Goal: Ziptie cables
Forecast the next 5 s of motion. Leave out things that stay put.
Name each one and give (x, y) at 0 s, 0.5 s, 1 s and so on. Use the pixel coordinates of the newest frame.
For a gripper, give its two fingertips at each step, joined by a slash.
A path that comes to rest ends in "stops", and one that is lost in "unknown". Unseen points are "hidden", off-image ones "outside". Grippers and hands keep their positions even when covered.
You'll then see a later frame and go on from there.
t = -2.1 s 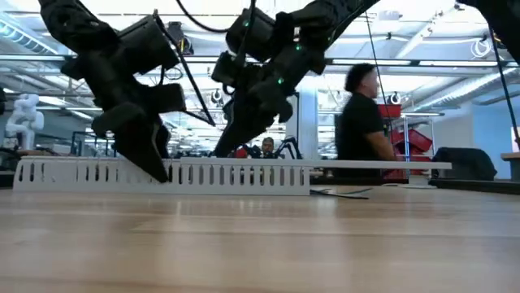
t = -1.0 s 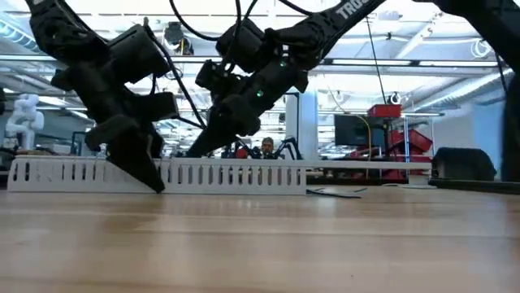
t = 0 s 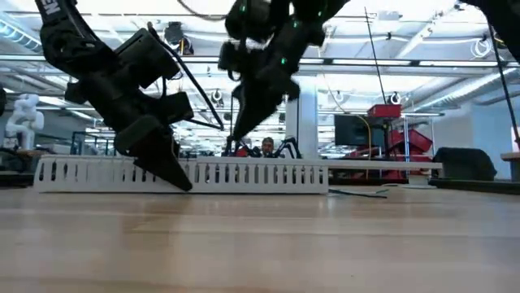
white slotted cable duct: (181, 176) (182, 176) (185, 174) (188, 173) (189, 173) (188, 175) (189, 173) (181, 176) (181, 177) (195, 177) (196, 177)
long white duct cover: (318, 162) (306, 163) (305, 162) (303, 162) (301, 161) (297, 162) (298, 161) (295, 163) (297, 163) (313, 163) (314, 162)
bundle of thin cables: (232, 187) (233, 188) (236, 187) (238, 186) (240, 185) (237, 187) (238, 185) (232, 187) (235, 188) (248, 190) (249, 190)
left gripper: (189, 191)/(184, 182) (189, 192)/(184, 182) (194, 190)/(188, 181) (198, 189)/(192, 179) (201, 188)/(194, 179) (198, 190)/(192, 181) (200, 188)/(194, 179) (192, 191)/(187, 181) (194, 188)/(193, 179) (166, 164)/(169, 159) (158, 175)/(164, 165)
right gripper: (236, 142)/(232, 139) (206, 159)/(203, 156) (204, 150)/(200, 147) (201, 141)/(197, 137) (199, 139)/(195, 135) (199, 156)/(195, 153) (201, 144)/(197, 141) (197, 158)/(193, 156) stops

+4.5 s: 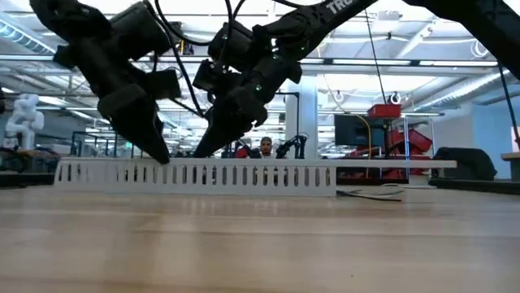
long white duct cover: (313, 163) (314, 162) (314, 162) (314, 162) (302, 163) (302, 163) (302, 163) (295, 163) (294, 162) (287, 163) (284, 163)
bundle of thin cables: (248, 190) (249, 190) (250, 190) (250, 190) (245, 188) (245, 188) (248, 188) (247, 188) (246, 188) (240, 188) (237, 188)
left gripper: (166, 164)/(169, 159) (158, 175)/(164, 165) (151, 186)/(158, 172) (156, 178)/(165, 167) (163, 174)/(168, 167) (167, 184)/(167, 173) (174, 180)/(172, 171) (175, 180)/(172, 171) (174, 180)/(171, 171) (164, 186)/(163, 176) (162, 187)/(162, 177)
right gripper: (197, 158)/(193, 156) (197, 158)/(193, 156) (197, 158)/(193, 156) (198, 158)/(195, 156) (195, 146)/(191, 142) (201, 153)/(198, 150) (197, 158)/(194, 156) (183, 156)/(180, 154) (203, 142)/(200, 139) (199, 159)/(196, 156) (190, 159)/(187, 156)

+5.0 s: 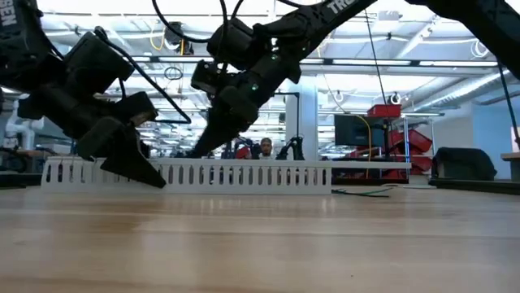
long white duct cover: (284, 163) (284, 162) (281, 162) (281, 162) (283, 162) (279, 162) (277, 162) (265, 162) stops
left gripper: (162, 187)/(162, 177) (162, 187)/(161, 177) (147, 179)/(151, 172) (126, 178)/(137, 171) (132, 176)/(140, 168) (135, 178)/(139, 169) (133, 179)/(138, 170) (136, 181)/(139, 172) stops
right gripper: (190, 159)/(187, 156) (177, 158)/(174, 155) (169, 157)/(165, 154) (169, 157)/(166, 155) (170, 157)/(166, 155) (171, 154)/(167, 150) (173, 158)/(170, 155) (162, 144)/(158, 141) (171, 156)/(168, 153) (159, 147)/(156, 144) (189, 147)/(185, 144)

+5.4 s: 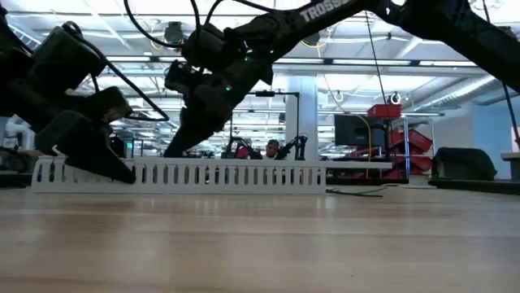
white slotted cable duct: (179, 177) (182, 176) (183, 176) (184, 176) (184, 177) (190, 177) (200, 177) (217, 177) (232, 177) (242, 177) (248, 178)
long white duct cover: (260, 162) (262, 161) (261, 161) (261, 162) (260, 162) (265, 162) (274, 162) (291, 161) (306, 161) (317, 161) (321, 161)
bundle of thin cables: (230, 188) (232, 187) (233, 187) (235, 188) (237, 188) (243, 189) (254, 189) (273, 189) (289, 190) (302, 190) (311, 191)
left gripper: (133, 183)/(136, 173) (138, 183)/(141, 173) (129, 186)/(133, 175) (120, 189)/(125, 177) (110, 191)/(118, 179) (116, 183)/(125, 171) (126, 177)/(135, 167) (142, 177)/(148, 167) (156, 178)/(159, 167) (165, 178)/(165, 167) (165, 179)/(168, 168)
right gripper: (167, 158)/(163, 155) (176, 120)/(172, 116) (169, 132)/(165, 129) (162, 145)/(158, 142) (154, 157)/(151, 155) (158, 157)/(155, 155) (165, 157)/(162, 154) (178, 156)/(175, 153) (193, 152)/(189, 149) (209, 143)/(206, 140) (203, 144)/(199, 142)

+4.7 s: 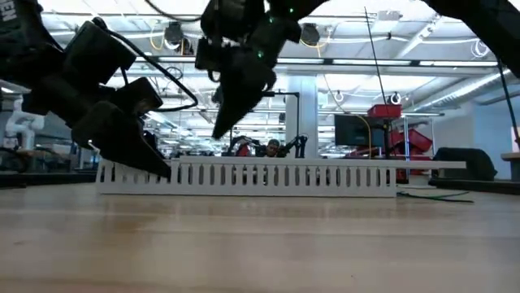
white slotted cable duct: (246, 177) (249, 178) (251, 178) (238, 178) (237, 178) (236, 178) (235, 178) (233, 178) (229, 177) (224, 176) (229, 177)
long white duct cover: (322, 161) (321, 161) (319, 161) (303, 161) (301, 161) (297, 161) (286, 161) (274, 161) (265, 160) stops
bundle of thin cables: (307, 190) (313, 192) (319, 193) (301, 191) (298, 191) (297, 191) (294, 191) (291, 191) (288, 190) (285, 190) (291, 190)
left gripper: (169, 178)/(168, 168) (163, 180)/(167, 168) (157, 181)/(167, 169) (139, 180)/(151, 169) (136, 183)/(143, 171) (145, 197)/(141, 179) (145, 197)/(141, 180) (146, 196)/(141, 180) (142, 195)/(138, 179) (132, 191)/(130, 175) (117, 190)/(121, 174)
right gripper: (216, 139)/(212, 137) (195, 148)/(191, 145) (174, 156)/(170, 154) (172, 156)/(169, 153) (173, 156)/(170, 154) (173, 156)/(170, 154) (174, 156)/(170, 154) (174, 156)/(170, 154) (170, 155)/(166, 153) (160, 152)/(156, 150) (162, 154)/(158, 151)

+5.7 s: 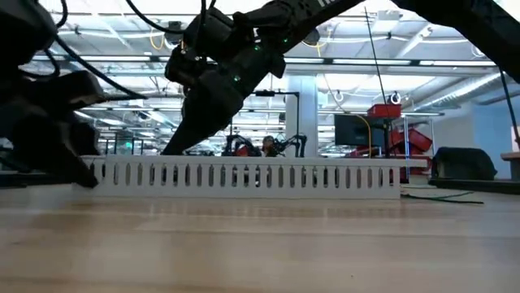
white slotted cable duct: (236, 178) (245, 178) (250, 178) (249, 178) (248, 178) (247, 177) (248, 177) (246, 177) (244, 177) stops
long white duct cover: (266, 161) (275, 161) (279, 161) (273, 161) (268, 161) (263, 161) (259, 161) (255, 161) (251, 161) stops
bundle of thin cables: (300, 191) (313, 192) (314, 192) (310, 191) (306, 191) (304, 190) (303, 190) (300, 189) (296, 189) stops
left gripper: (94, 187)/(107, 173) (104, 182)/(115, 168) (113, 186)/(119, 172) (116, 187)/(119, 173) (119, 188)/(119, 174) (123, 189)/(121, 175) (127, 188)/(124, 175) (127, 190)/(124, 177) (125, 194)/(122, 180) stops
right gripper: (165, 155)/(161, 154) (172, 155)/(168, 153) (180, 155)/(176, 151) (182, 151)/(178, 148) (183, 148)/(179, 145) (175, 149)/(171, 146) (161, 154)/(157, 150) (154, 156)/(150, 152) (152, 156)/(148, 153) (170, 157)/(166, 154) (188, 157)/(184, 155)

